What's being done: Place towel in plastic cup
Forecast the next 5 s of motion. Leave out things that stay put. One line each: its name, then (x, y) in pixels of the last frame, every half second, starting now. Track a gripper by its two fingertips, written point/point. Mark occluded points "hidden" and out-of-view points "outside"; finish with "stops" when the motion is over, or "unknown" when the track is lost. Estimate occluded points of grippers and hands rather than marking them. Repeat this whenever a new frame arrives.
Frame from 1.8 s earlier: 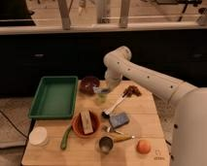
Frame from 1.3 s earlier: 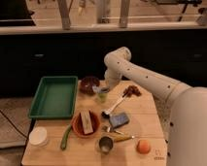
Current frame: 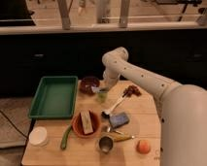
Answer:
blue towel: (99, 89) (99, 90) (101, 97) (104, 106) stops
robot's right gripper: (109, 91)/(106, 89) (114, 94)/(102, 86) (116, 96)/(100, 84) stops

